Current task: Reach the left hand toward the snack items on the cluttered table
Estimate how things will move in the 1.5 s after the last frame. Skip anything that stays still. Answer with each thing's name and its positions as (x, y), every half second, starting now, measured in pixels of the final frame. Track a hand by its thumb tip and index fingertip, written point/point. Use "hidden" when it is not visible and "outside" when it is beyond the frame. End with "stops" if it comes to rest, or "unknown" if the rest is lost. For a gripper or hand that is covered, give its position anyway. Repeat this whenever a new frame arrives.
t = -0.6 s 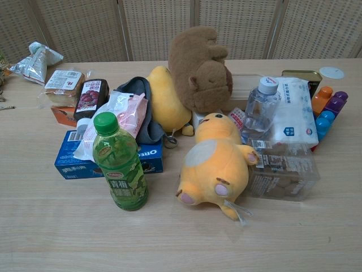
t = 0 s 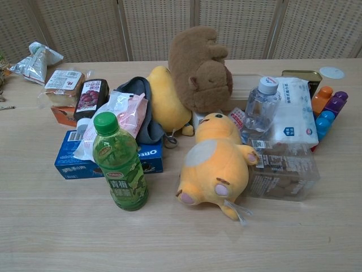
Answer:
five-fingered robot hand: outside outside (48, 101)/(85, 61) (61, 101)/(84, 72)

